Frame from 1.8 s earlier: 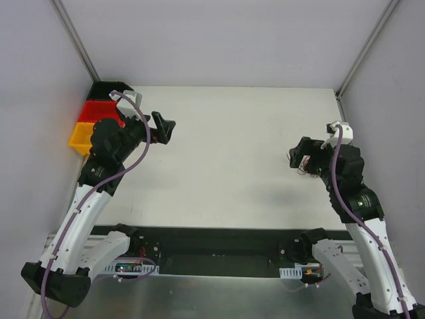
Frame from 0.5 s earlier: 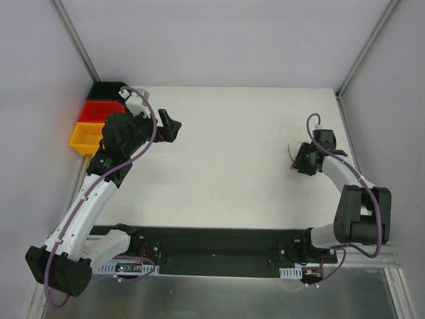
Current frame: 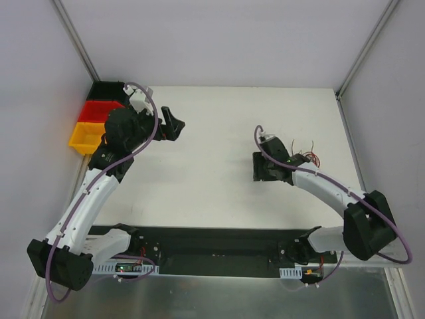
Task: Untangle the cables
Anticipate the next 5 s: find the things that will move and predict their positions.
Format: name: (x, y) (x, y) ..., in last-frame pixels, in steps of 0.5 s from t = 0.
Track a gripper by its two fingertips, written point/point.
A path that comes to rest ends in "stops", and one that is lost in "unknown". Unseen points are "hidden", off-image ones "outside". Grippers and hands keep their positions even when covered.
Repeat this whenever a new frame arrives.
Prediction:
red cable: (306, 159) (307, 165) (266, 167) (242, 171) (235, 174) (235, 174) (236, 173) (234, 179) (235, 175) (232, 174) (229, 180)
thin dark cable: (306, 161) (308, 165) (269, 164) (244, 164) (236, 166) hidden hidden (236, 185) (237, 177) (253, 168) (266, 165)
red and black wire tangle: (306, 161) (309, 166) (269, 164) (244, 165) (236, 167) (236, 167) (238, 167) (237, 179) (238, 178) (253, 167) (266, 164)
robot's left gripper: (163, 120)/(184, 123) (168, 122)/(189, 126) (170, 123)/(190, 126) (191, 132)/(203, 133) (219, 154)/(228, 155) (238, 177)/(250, 178) (249, 178)/(250, 177) (243, 181)/(243, 181) (242, 179)/(242, 179) (220, 120)/(221, 120) (212, 124)/(220, 129)
robot's right gripper: (255, 177)/(266, 176) (296, 150)/(311, 157) (277, 158)/(277, 158) (235, 185)/(240, 185) (247, 172)/(256, 174) (262, 172)/(271, 176) (264, 180)/(273, 184) (248, 177)/(261, 180) (233, 185)/(239, 187) (260, 172)/(261, 172) (272, 173)/(287, 178)

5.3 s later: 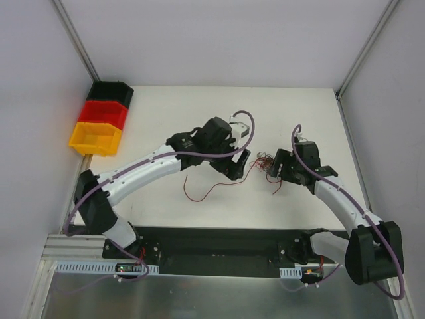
red cable: (232, 179) (232, 179) (233, 179) (234, 181) (227, 181) (225, 160) (207, 150) (173, 158) (182, 167) (187, 170) (190, 172)
thin dark cable: (267, 163) (267, 163) (266, 163) (264, 163) (259, 162) (272, 157) (284, 157) (285, 161) (282, 162) stops
red and black wire tangle: (266, 163) (266, 163) (266, 163) (264, 163) (258, 162) (272, 159) (283, 159) (283, 163) (279, 164) stops
robot's left gripper: (224, 162)/(242, 175) (241, 169)/(249, 172) (248, 175)/(253, 177) (250, 180)/(250, 180) (250, 181)/(251, 181) (227, 153)/(227, 153) (175, 112)/(175, 112) (178, 131)/(179, 131) (186, 147)/(187, 148) (210, 154)/(211, 154) (214, 148)/(227, 154)
robot's right gripper: (268, 172)/(284, 176) (263, 171)/(277, 177) (261, 167)/(273, 172) (258, 163)/(271, 170) (256, 166)/(259, 167) (281, 163)/(281, 163) (300, 171)/(300, 171) (294, 171)/(294, 171) (287, 169)/(297, 174) (276, 162)/(293, 166) (271, 170)/(288, 173)

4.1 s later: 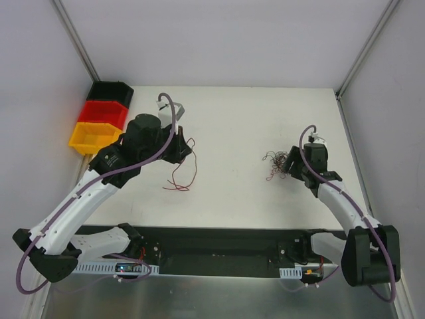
red cable: (185, 169) (188, 171) (191, 172) (194, 174) (194, 174) (194, 174) (195, 173) (185, 146) (153, 125) (119, 105) (107, 99)
robot's left gripper: (190, 150)/(191, 150) (215, 153)/(216, 154) (209, 151)/(227, 159) (201, 162)/(218, 170) (200, 173)/(213, 178) (203, 176)/(214, 179) (209, 177)/(210, 177) (193, 148)/(194, 149) (140, 99)/(141, 98) (115, 93)/(115, 92) (101, 87)/(101, 87)
robot's right gripper: (284, 166)/(298, 172) (273, 165)/(290, 169) (271, 171)/(288, 174) stops

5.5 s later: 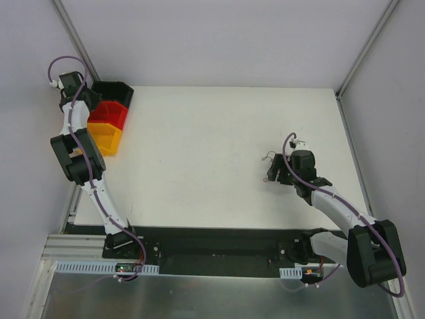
red cable: (102, 109) (102, 110) (103, 111) (104, 112) (105, 114) (105, 116) (104, 117) stops
robot's left gripper: (99, 101)/(99, 100) (98, 103)/(99, 102) (105, 113)/(105, 112) (108, 105)/(108, 104) (112, 111)/(112, 111) (104, 117)/(108, 110) (93, 115)/(100, 101) (153, 121)/(168, 112) (204, 143)/(216, 144) (208, 144)/(220, 146) (210, 148)/(221, 149)
robot's right gripper: (268, 172)/(284, 175) (268, 172)/(283, 174) (267, 172)/(283, 174) (267, 172)/(283, 174) (266, 173)/(282, 175) (266, 173)/(282, 175) (266, 173)/(282, 175) (273, 168)/(290, 172) (288, 162)/(300, 167) (298, 155)/(309, 162) (297, 164)/(305, 170)

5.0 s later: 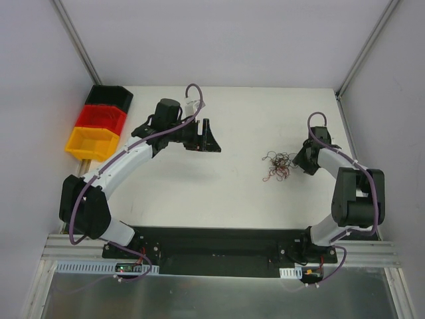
thin dark cable: (281, 163) (283, 162) (284, 162) (290, 154) (298, 145) (308, 154) (306, 145) (306, 118) (309, 103) (315, 92) (337, 91)
red and black wire tangle: (279, 166) (280, 167) (280, 167) (286, 160) (292, 152) (308, 163) (292, 181) (269, 191) (281, 161) (285, 166) (267, 167)
robot's left gripper: (210, 148)/(221, 149) (211, 149)/(222, 150) (211, 149)/(222, 150) (212, 150)/(224, 152) (212, 150)/(224, 152) (212, 150)/(224, 152) (212, 148)/(224, 151) (208, 144)/(222, 148) (237, 150)/(249, 164) (289, 138)/(303, 150) (275, 153)/(281, 157)
robot's right gripper: (297, 165)/(305, 170) (299, 161)/(306, 166) (296, 154)/(303, 159) (289, 151)/(292, 154) (305, 130)/(305, 130) (317, 133)/(317, 133) (366, 68)/(366, 68) (326, 64)/(326, 64) (322, 62)/(322, 62) (328, 56)/(328, 56) (388, 9)/(388, 9)

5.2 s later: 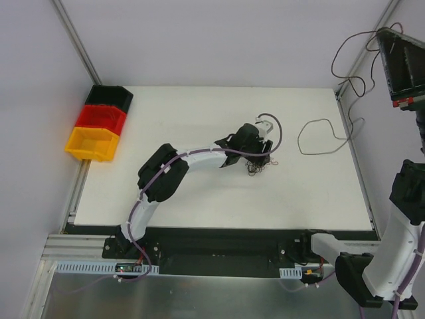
thin dark cable: (347, 92) (302, 104) (235, 115) (206, 172) (207, 179) (212, 175) (215, 178) (209, 185) (203, 187) stops
robot's left gripper: (260, 154)/(270, 160) (237, 132)/(252, 143) (164, 142)/(186, 150) (152, 154)/(177, 158) (151, 153)/(175, 157) (153, 151)/(178, 154) (155, 152)/(180, 155) (172, 167)/(194, 169) (181, 180)/(202, 180) (195, 187)/(214, 189) (199, 185)/(201, 185)
robot's right gripper: (382, 23)/(382, 23) (312, 57)/(312, 57) (231, 72)/(231, 72) (194, 133)/(194, 133) (196, 156)/(196, 156) (205, 125)/(205, 125) (202, 156)/(202, 156) (201, 171)/(205, 171) (215, 179)/(225, 175) (230, 180)/(242, 176) (231, 176)/(243, 172)

